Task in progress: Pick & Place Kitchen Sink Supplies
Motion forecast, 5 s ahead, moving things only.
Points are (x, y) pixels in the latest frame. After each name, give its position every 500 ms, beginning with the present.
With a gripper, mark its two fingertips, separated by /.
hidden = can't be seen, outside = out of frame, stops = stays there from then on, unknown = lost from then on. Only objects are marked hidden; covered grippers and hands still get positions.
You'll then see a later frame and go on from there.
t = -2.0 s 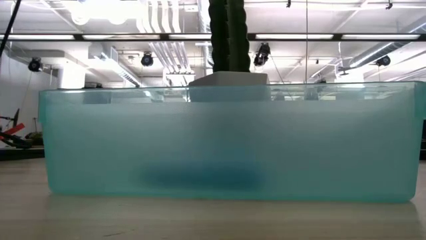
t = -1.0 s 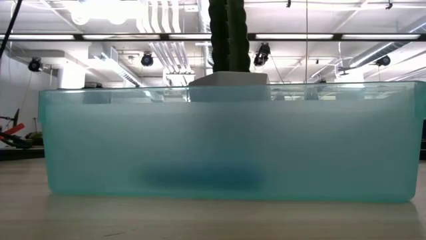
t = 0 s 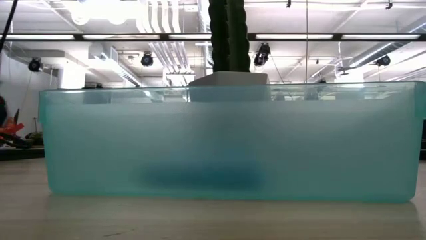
blue dish soap bottle: hidden (282, 9) (282, 48) hidden hidden hidden hidden hidden hidden hidden hidden
robot's right gripper: outside outside (274, 23)/(280, 26) (274, 53)/(279, 56) (270, 84)/(276, 86) (274, 102)/(282, 104) (277, 74)/(288, 79) (302, 28)/(313, 42) (349, 62)/(365, 71) (369, 125)/(390, 127) (361, 152)/(386, 154)

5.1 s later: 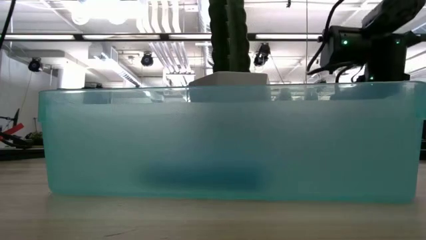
robot's right gripper: (361, 155)/(385, 157) (374, 157)/(388, 160) (391, 115)/(405, 123) (400, 105)/(414, 109) (338, 34)/(347, 44) outside outside outside outside outside outside

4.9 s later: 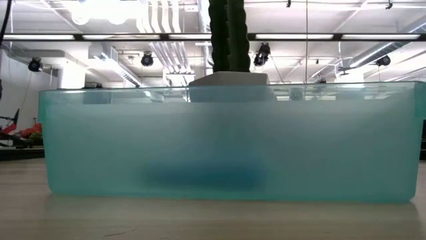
robot's left gripper: outside outside (141, 22)/(144, 21) (138, 65)/(140, 65) (121, 97)/(124, 97) (116, 113)/(118, 114) (117, 124)/(120, 125) (118, 125)/(127, 127) (126, 96)/(139, 96) (142, 57)/(153, 50) (159, 13)/outside
robot's right gripper: outside outside outside outside outside outside outside outside outside outside (350, 10)/(355, 24)

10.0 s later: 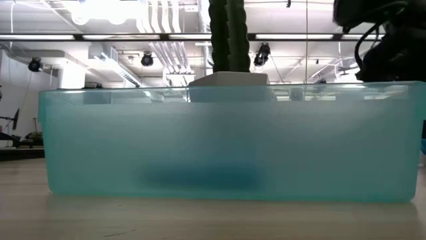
blue dish brush: (423, 148) (423, 148) (421, 151) (418, 148) (375, 63) hidden hidden hidden hidden hidden hidden
robot's right gripper: outside outside outside outside (349, 71)/(354, 74) outside outside outside outside stops

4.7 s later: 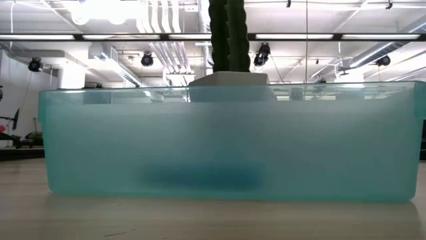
blue dish brush: hidden hidden hidden (150, 9) (129, 42) hidden hidden hidden hidden hidden hidden
robot's left gripper: outside outside outside outside (119, 40)/(124, 37) (113, 89)/(119, 87) (114, 110)/(121, 108) (116, 110)/(129, 104) (137, 78)/(146, 67) (141, 87)/(152, 77) (142, 126)/(153, 121)

